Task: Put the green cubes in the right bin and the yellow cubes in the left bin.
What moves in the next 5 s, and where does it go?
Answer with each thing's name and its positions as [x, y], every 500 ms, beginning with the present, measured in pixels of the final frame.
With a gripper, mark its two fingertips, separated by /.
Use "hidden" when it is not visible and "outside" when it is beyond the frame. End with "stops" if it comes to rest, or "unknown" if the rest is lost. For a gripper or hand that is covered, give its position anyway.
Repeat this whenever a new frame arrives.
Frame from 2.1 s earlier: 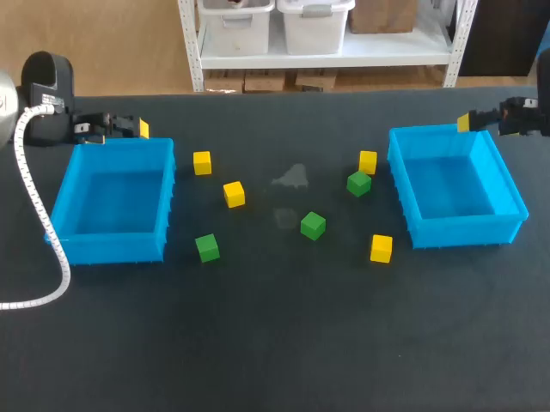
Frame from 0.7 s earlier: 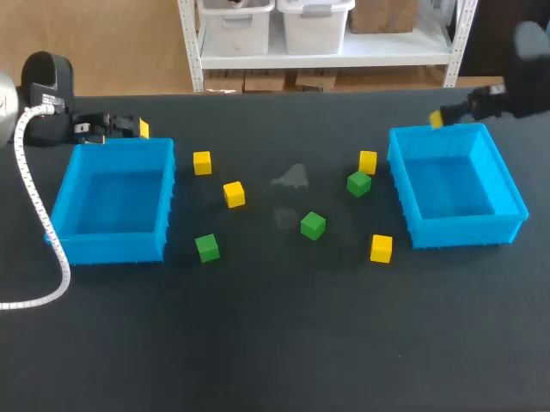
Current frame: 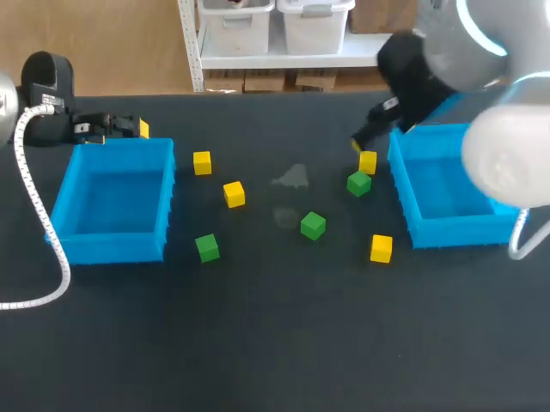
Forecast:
green cube: [313, 226] [313, 226] [313, 226] [313, 226] [313, 226] [313, 226] [316, 220] [330, 184] [381, 153] [429, 151] [449, 163]
robot's right gripper: [359, 150]/[400, 130] [328, 185]/[366, 161] [315, 206]/[351, 181] [305, 220]/[338, 191] [306, 233]/[336, 202] [305, 238]/[332, 209] [314, 228]/[324, 217] [323, 194]/[336, 184] [372, 160]/[387, 153] [424, 154]/[441, 149] [442, 163]/[460, 159]

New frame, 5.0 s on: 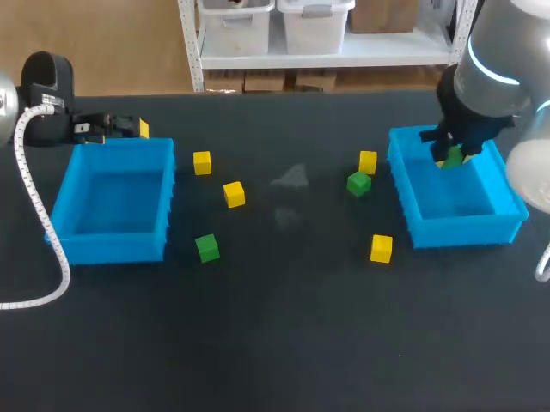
green cube: [452, 157] [441, 184] stops
green cube: [358, 184] [358, 184] [358, 184] [358, 184] [358, 184] [358, 184] [358, 184] [358, 184] [357, 186] [356, 171] [384, 140]
robot's right gripper: [443, 163]/[461, 159] [405, 157]/[452, 141] [371, 161]/[413, 138] [346, 174]/[384, 149] [343, 189]/[379, 163] [342, 198]/[379, 173] [342, 202]/[378, 177] [340, 202]/[374, 177] [347, 198]/[369, 183] [349, 183]/[362, 174] [375, 144]/[390, 136]

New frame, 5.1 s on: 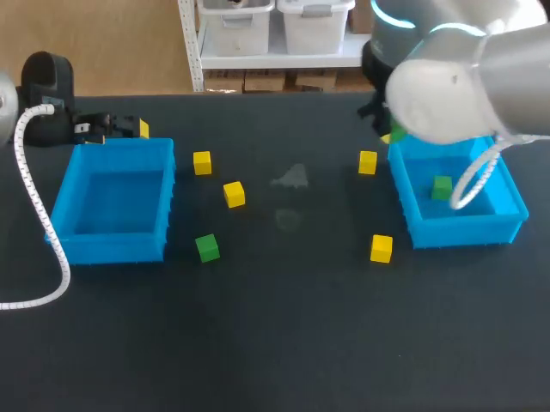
green cube: [394, 130] [442, 144] [435, 150] [428, 157] [421, 163] hidden hidden hidden hidden hidden hidden
robot's right gripper: [388, 139]/[404, 132] [433, 151]/[451, 147] [410, 152]/[454, 138] [361, 148]/[403, 124] [314, 168]/[349, 139] [292, 192]/[315, 157] [276, 212]/[286, 171] [254, 227]/[257, 184] [241, 247]/[239, 204] [227, 257]/[223, 215] [220, 265]/[214, 223]

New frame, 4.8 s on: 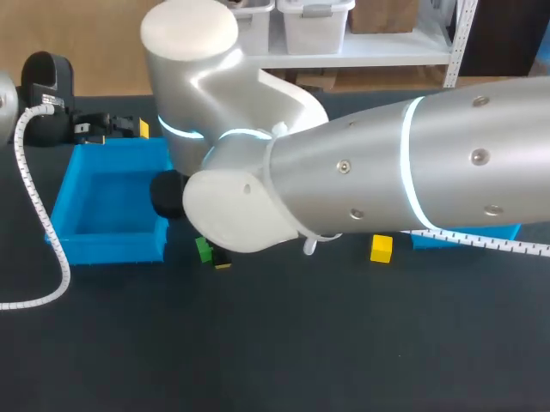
green cube: [207, 248] [207, 248] hidden hidden hidden [311, 138] [388, 118] [448, 137] [449, 154] [450, 172] [450, 179]
robot's right gripper: [223, 263]/[218, 222] [219, 269]/[213, 228] [213, 259]/[212, 238] [215, 235]/[216, 220] [247, 183]/[253, 169] [310, 146]/[321, 134] [382, 126]/[396, 117] [439, 145]/[456, 140] [456, 160]/[474, 157] [446, 158]/[483, 154] [440, 159]/[489, 154]

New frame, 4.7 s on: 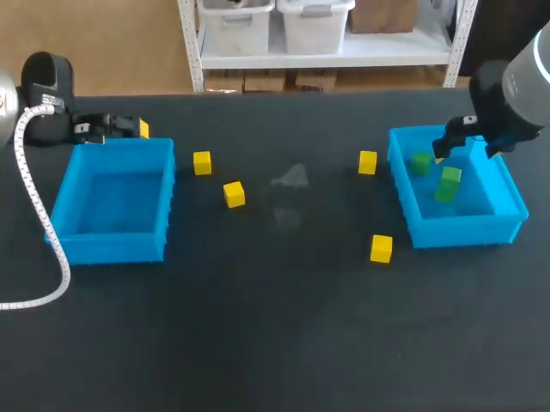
yellow cube: [234, 194] [234, 194] [234, 194] [234, 194] [234, 194] [234, 194] [234, 194] [234, 194] [234, 194] [234, 194] [232, 181]
robot's left gripper: [102, 138]/[143, 134] [102, 138]/[143, 134] [127, 120]/[163, 131] [156, 104]/[185, 130] [182, 126]/[208, 157] [195, 150]/[220, 181] [215, 167]/[237, 200] [222, 176]/[241, 210] [222, 180]/[240, 214] [231, 184]/[245, 212] [233, 183]/[239, 195]

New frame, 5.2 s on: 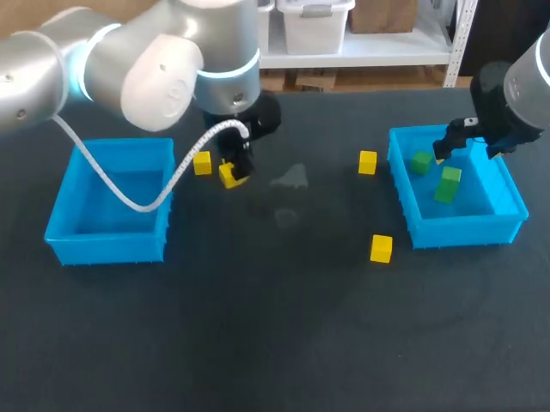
yellow cube: [231, 174] [208, 129] [150, 123] [143, 152] [136, 181] [133, 193] stops
robot's left gripper: [231, 169]/[238, 181] [206, 123]/[216, 134] [146, 117]/[159, 126] [111, 140]/[126, 147] [93, 157]/[118, 170] [126, 119]/[160, 148] [185, 103]/[207, 138] [239, 103]/[252, 142] [289, 111]/[294, 150] [320, 120]/[323, 158] [341, 127]/[345, 164]

